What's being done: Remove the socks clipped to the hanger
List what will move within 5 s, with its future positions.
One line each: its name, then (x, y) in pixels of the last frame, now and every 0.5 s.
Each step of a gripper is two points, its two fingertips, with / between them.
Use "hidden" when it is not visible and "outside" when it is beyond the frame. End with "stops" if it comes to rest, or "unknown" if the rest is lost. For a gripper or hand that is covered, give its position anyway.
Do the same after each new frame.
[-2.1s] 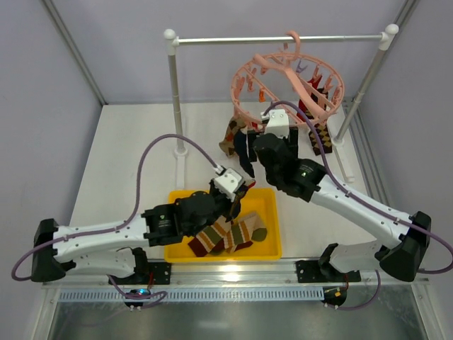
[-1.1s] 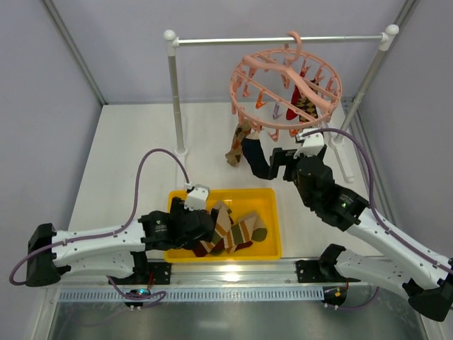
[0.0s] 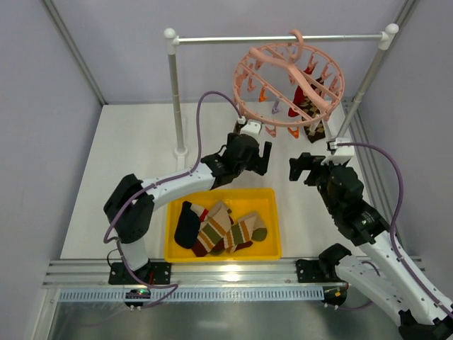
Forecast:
pink round clip hanger: (289, 84) (296, 85) (302, 87) (298, 89) (302, 90) (300, 92) (301, 94) (300, 93) (300, 92) stops
navy patterned sock: (249, 147) (257, 148) (258, 153) (258, 162) (262, 173) (267, 181) (267, 184) (267, 185) (262, 190) (241, 205) (214, 223)
tan and orange argyle sock: (239, 138) hidden (253, 138) (251, 138) (258, 144) (257, 147) hidden hidden (259, 153) (258, 155) (257, 157)
brown and yellow checkered sock: (313, 111) (319, 111) (323, 112) (319, 111) (319, 115) (317, 117) (315, 117) (313, 116) (314, 116) (313, 113) (312, 108)
red sock: (300, 95) (308, 92) (312, 97) (307, 100) (306, 97) (302, 97) (304, 98) (302, 98) (301, 97) (298, 98) (294, 99)
robot's left gripper: (242, 153)/(266, 159) (253, 146)/(265, 149) (253, 155)/(253, 155) (262, 162)/(262, 162) (264, 172)/(264, 172) (273, 182)/(273, 182) (273, 180)/(273, 180) (270, 181)/(270, 181) (270, 182)/(270, 182) (230, 199)/(230, 199) (207, 220)/(207, 220)
robot's right gripper: (292, 159)/(319, 159) (290, 159)/(317, 159) (287, 160)/(313, 159) (262, 151)/(289, 145) (258, 140)/(288, 138) (257, 139)/(288, 138) (257, 136)/(288, 135) (270, 133)/(280, 134) (275, 134)/(282, 134) (266, 147)/(297, 146) (269, 158)/(298, 157)

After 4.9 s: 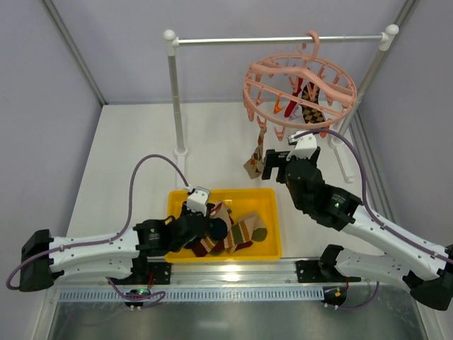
tan and orange argyle sock: (256, 157) (258, 159) (258, 159) (258, 159) (258, 159) (258, 159) (259, 157) (256, 159) (259, 167) (259, 174) (260, 175)
robot's left gripper: (209, 218)/(209, 218) (207, 222)/(207, 222) (193, 222)/(217, 229) (202, 213)/(228, 220) (207, 194)/(234, 202) (238, 158)/(263, 163) (258, 160)/(267, 163) (260, 165)/(260, 165) (264, 174)/(264, 174) (265, 182)/(265, 182) (265, 187)/(265, 187)
robot's right gripper: (266, 158)/(295, 156) (279, 163)/(306, 164) (278, 165)/(305, 166) (279, 165)/(305, 166) (282, 166)/(308, 168) (291, 164)/(317, 167) (299, 166)/(325, 170) (290, 155)/(318, 156) (256, 135)/(287, 132) (253, 129)/(284, 127) (253, 135)/(284, 134)

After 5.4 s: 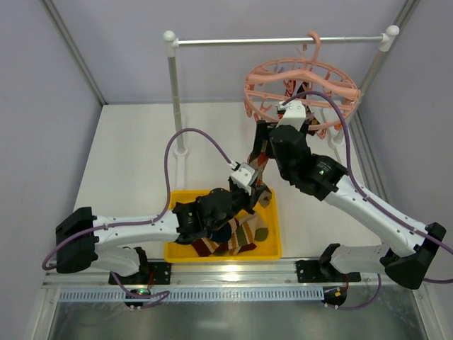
pink round clip hanger: (302, 92) (300, 92) (298, 96) (302, 90) (301, 91) (300, 91) (300, 91) (302, 90) (304, 87) (307, 85) (310, 85)
tan and orange argyle sock: (260, 176) (263, 188) (244, 185) (222, 189) (224, 217) (222, 224) stops
brown and yellow checkered sock: (307, 110) (308, 113) hidden (303, 105) (304, 103) (306, 106) (308, 106) (310, 106) (315, 109) (331, 118) (331, 143)
red sock: (292, 101) (291, 100) (284, 103) (280, 99) (287, 101) (292, 100) (293, 100) (294, 99) (304, 97) (329, 99) (329, 124)
robot's left gripper: (265, 186)/(265, 186) (265, 187)/(265, 187) (248, 179)/(248, 179) (227, 189)/(227, 189) (228, 220)/(228, 220) (202, 215)/(224, 228) (213, 151)/(241, 158) (277, 148)/(299, 159) (289, 130)/(309, 135) (242, 109)/(263, 106) (268, 127)/(292, 135)
robot's right gripper: (259, 136)/(286, 136) (267, 128)/(271, 128) (266, 129)/(271, 128) (254, 140)/(281, 136) (267, 147)/(294, 143) (271, 152)/(298, 146) (295, 145)/(325, 143) (340, 140)/(373, 148) (332, 137)/(365, 145) (324, 133)/(356, 140) (347, 125)/(378, 137)

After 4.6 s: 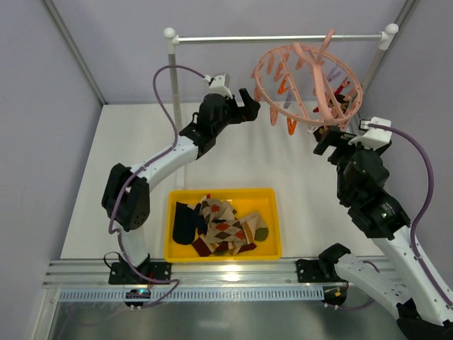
brown and yellow checkered sock: (333, 119) (332, 143) (334, 144) (329, 148) (306, 163) (323, 168) (325, 161) (328, 161) (328, 161) (327, 159) (317, 161)
red sock: (333, 99) (330, 122) (341, 110) (335, 118) (315, 147) (345, 139) (342, 130) (350, 135) (345, 132) (343, 132) (335, 132)
robot's left gripper: (238, 108)/(260, 105) (277, 134)/(300, 144) (315, 142)/(336, 152) (270, 113)/(291, 113) (226, 92)/(249, 89) (226, 118)/(249, 120) (291, 159)/(313, 173) (311, 149)/(334, 160) (314, 130)/(337, 139) (328, 134)/(331, 136) (317, 146)/(317, 146)
robot's right gripper: (325, 131)/(358, 139) (351, 124)/(382, 137) (359, 128)/(390, 143) (359, 137)/(390, 152) (350, 137)/(379, 151) (333, 140)/(361, 149) (340, 139)/(368, 150) (353, 138)/(383, 149) (345, 141)/(375, 148) (342, 142)/(372, 148) (336, 139)/(366, 144)

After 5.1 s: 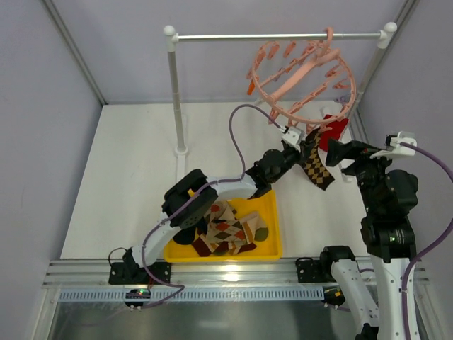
pink round clip hanger: (304, 81) (311, 89) (311, 86) (311, 87) (308, 86) stops
brown and yellow checkered sock: (315, 161) (294, 153) (297, 168) (300, 177) (301, 177) (296, 178) (246, 192) (221, 210) (218, 234) stops
red sock: (333, 132) (336, 157) (324, 157) (322, 151) (318, 145) (317, 148) (333, 153) (342, 151) (346, 141) (328, 134) (338, 131)
robot's left gripper: (315, 143)/(315, 143) (301, 142)/(301, 143) (305, 159)/(305, 159) (307, 167)/(307, 168) (307, 169)/(307, 169) (304, 170)/(304, 170) (260, 172)/(260, 172) (214, 201)/(214, 201) (219, 231)/(235, 244) (220, 201)/(245, 216) (267, 174)/(290, 189)
robot's right gripper: (331, 138)/(360, 142) (318, 138)/(345, 139) (303, 148)/(326, 148) (299, 140)/(321, 140) (300, 130)/(315, 130) (304, 127)/(307, 127) (299, 128)/(323, 126) (303, 146)/(327, 145) (306, 161)/(331, 162) (314, 159)/(340, 162) (347, 146)/(373, 160)

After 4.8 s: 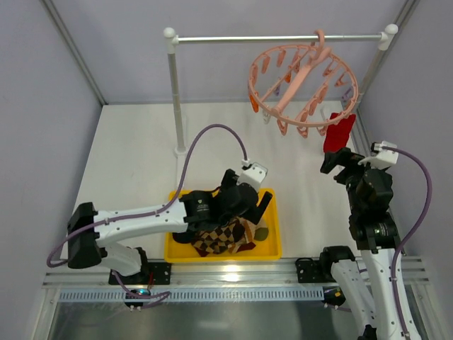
red sock: (338, 133) (337, 128) (338, 123) (336, 120) (334, 118) (330, 116) (330, 119) (333, 122) (334, 125) (344, 124) (346, 119)
robot's left gripper: (237, 190)/(261, 205) (285, 161)/(307, 174) (262, 149)/(283, 159) (257, 147)/(277, 157) (251, 142)/(270, 150) (253, 142)/(271, 150) (256, 144)/(274, 152) (259, 148)/(276, 156) (258, 147)/(274, 155) (254, 142)/(271, 151) (253, 143)/(270, 152)
robot's right gripper: (328, 152)/(355, 161) (362, 140)/(388, 158) (339, 146)/(359, 161) (329, 137)/(349, 148) (325, 120)/(346, 127) (330, 122)/(340, 125) (328, 129)/(329, 129) (331, 132)/(331, 132) (341, 136)/(343, 137) (328, 132)/(348, 139) (332, 123)/(353, 130)

